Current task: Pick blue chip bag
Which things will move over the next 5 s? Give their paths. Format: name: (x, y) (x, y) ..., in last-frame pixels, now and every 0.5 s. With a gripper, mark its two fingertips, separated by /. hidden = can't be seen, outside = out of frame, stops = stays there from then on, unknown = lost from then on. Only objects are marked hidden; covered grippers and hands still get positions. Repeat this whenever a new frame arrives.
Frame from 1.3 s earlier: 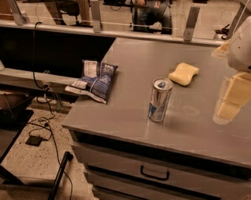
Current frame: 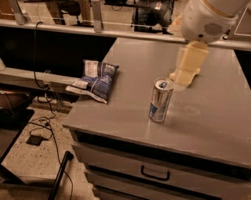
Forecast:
blue chip bag: (94, 81) (94, 81) (94, 81) (94, 81) (94, 81) (94, 81) (94, 81) (86, 77) (82, 76) (87, 99) (90, 134)
robot gripper with yellow fingers: (178, 89)/(169, 30) (148, 76)/(140, 26) (137, 71)/(130, 24) (122, 77)/(115, 31) (110, 87)/(105, 45) (108, 91)/(105, 51) (107, 92)/(104, 56) (105, 83)/(103, 70) (104, 80)/(102, 76) (107, 76)/(105, 73) (110, 74)/(108, 71)

